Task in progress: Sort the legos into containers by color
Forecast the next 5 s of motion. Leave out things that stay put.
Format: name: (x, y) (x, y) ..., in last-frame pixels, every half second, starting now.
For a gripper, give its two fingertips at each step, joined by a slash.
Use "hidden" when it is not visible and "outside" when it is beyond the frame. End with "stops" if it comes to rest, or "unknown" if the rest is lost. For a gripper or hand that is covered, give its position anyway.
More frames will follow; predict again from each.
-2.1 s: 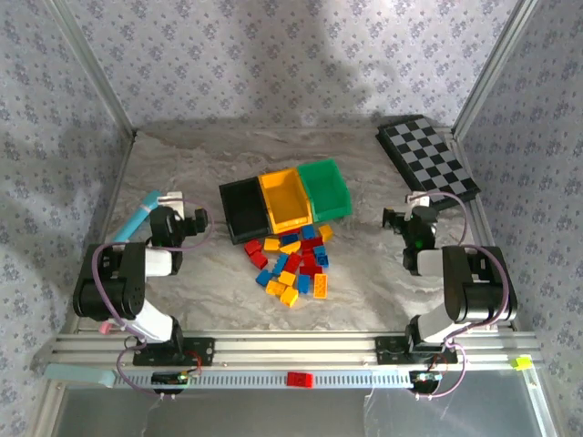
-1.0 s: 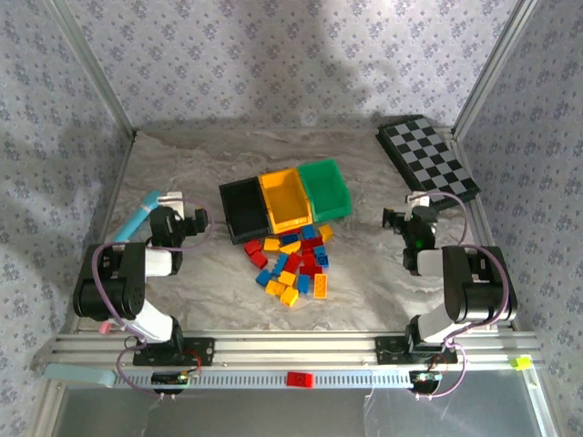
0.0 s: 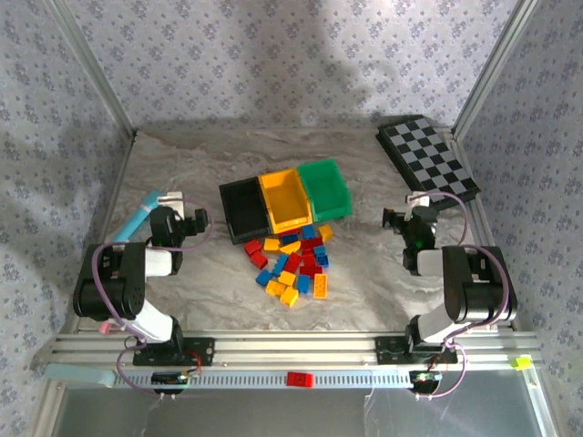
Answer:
robot's left gripper: (168, 211)/(198, 208) (168, 211)/(199, 209) (164, 204)/(195, 196) (212, 219)/(241, 216) (207, 212)/(236, 210) (206, 216)/(235, 213) (203, 216)/(233, 213) (202, 215)/(232, 212) (199, 216)/(230, 212) stops
robot's right gripper: (392, 209)/(423, 211) (391, 207)/(423, 209) (391, 200)/(422, 208) (332, 261)/(359, 260) (309, 285)/(332, 281) (310, 285)/(325, 283) (318, 289)/(334, 288) (314, 292)/(331, 291) (313, 290)/(320, 289) (325, 235)/(332, 236) (314, 183)/(327, 184)

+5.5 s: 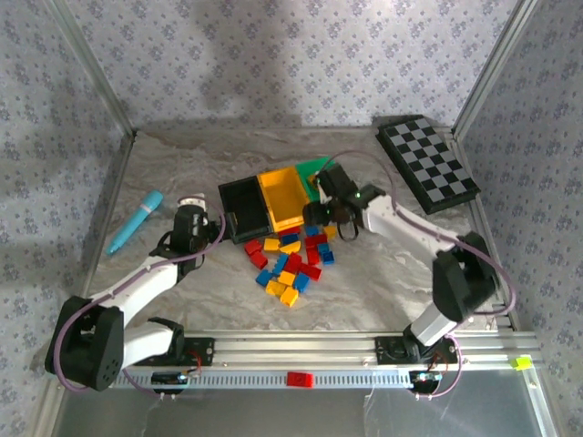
robot's right gripper: (309, 218)/(326, 215) (312, 276)/(327, 269) (306, 278)/(324, 270) (297, 275)/(314, 268) (306, 286)/(321, 280) (302, 288)/(318, 280) (308, 285)/(316, 280) (304, 270)/(313, 266) (281, 207)/(298, 202) (296, 218)/(313, 213) (323, 259)/(339, 255)

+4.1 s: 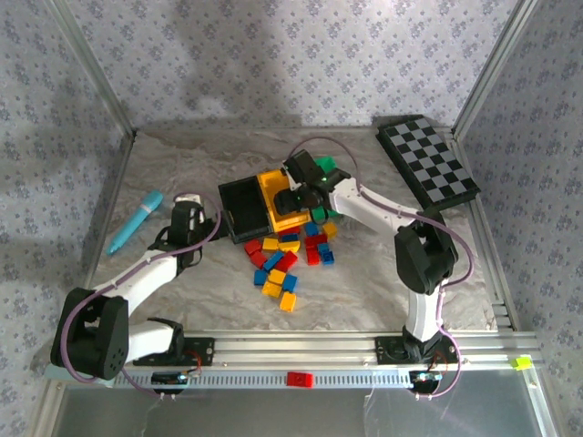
small blue lego brick: (327, 258) hidden hidden hidden hidden hidden hidden hidden hidden hidden (242, 210)
robot's right gripper: (281, 206)/(299, 201) (299, 227)/(316, 222) (324, 260)/(339, 257) (320, 262)/(334, 259) (320, 261)/(332, 258) (318, 258)/(328, 256) (278, 224)/(288, 220) (238, 211)/(254, 204) (254, 253)/(269, 244) (249, 258)/(264, 249) (252, 265)/(261, 258)

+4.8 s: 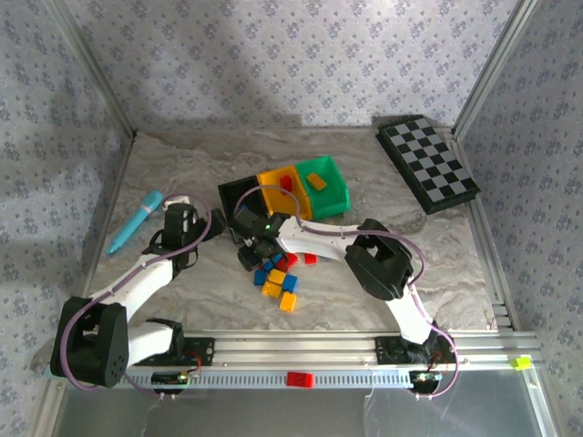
robot's left gripper: (189, 227)/(216, 216) (189, 227)/(216, 216) (189, 228)/(217, 216) (198, 224)/(225, 215) (239, 230)/(266, 234) (262, 258)/(287, 269) (266, 280)/(286, 288) (281, 297)/(297, 305) (289, 298)/(298, 303) (297, 233)/(306, 236) (326, 179)/(335, 182)
robot's right gripper: (249, 262)/(262, 253) (255, 257)/(265, 251) (277, 200)/(292, 196) (294, 219)/(310, 214) (337, 225)/(355, 225) (346, 223)/(364, 224) (347, 230)/(365, 230) (347, 227)/(364, 226) stops

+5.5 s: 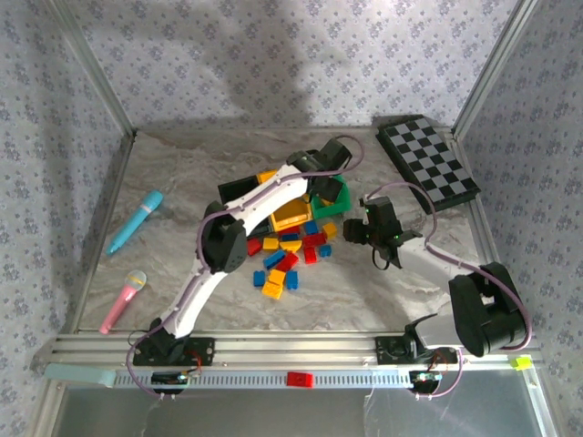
yellow lego brick: (330, 229) (330, 229) hidden hidden (324, 188) (321, 180) stops
robot's left gripper: (310, 182)/(330, 191) (281, 215)/(303, 221) (268, 225)/(290, 229) (269, 226)/(291, 230) (260, 231)/(283, 235) (259, 235)/(282, 238) (280, 248)/(301, 256) (309, 244)/(328, 253) (313, 245)/(334, 252) (315, 247)/(335, 255) (320, 251)/(334, 256)
robot's right gripper: (348, 226)/(366, 226) (336, 231)/(353, 230) (324, 231)/(341, 228) (325, 231)/(334, 229) (325, 205)/(335, 204) (315, 190)/(331, 189) (328, 224)/(344, 221) (355, 212)/(372, 213) stops

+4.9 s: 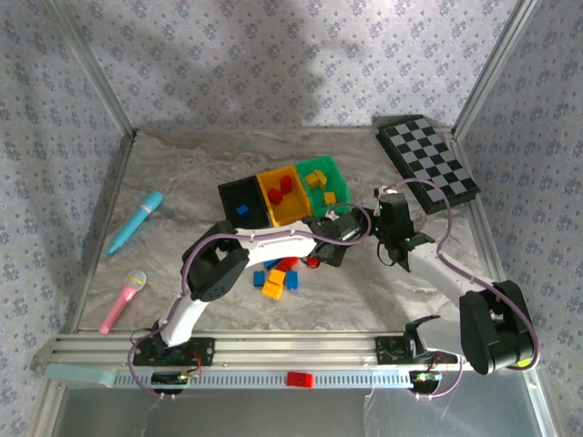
robot's left gripper: (319, 251)/(335, 256) (320, 251)/(329, 254) (284, 221)/(294, 222) (230, 210)/(248, 208) (232, 213)/(252, 211) (226, 229)/(246, 228) (231, 242)/(251, 242) (226, 243)/(245, 243) stops
robot's right gripper: (355, 212)/(372, 215) (355, 214)/(372, 216) (355, 214)/(372, 216) (352, 213)/(369, 215) (324, 222)/(340, 221) (305, 230)/(321, 226) (304, 248)/(320, 242) (291, 270)/(306, 262) (292, 275)/(308, 266) (300, 265)/(317, 258) (303, 259)/(312, 256)

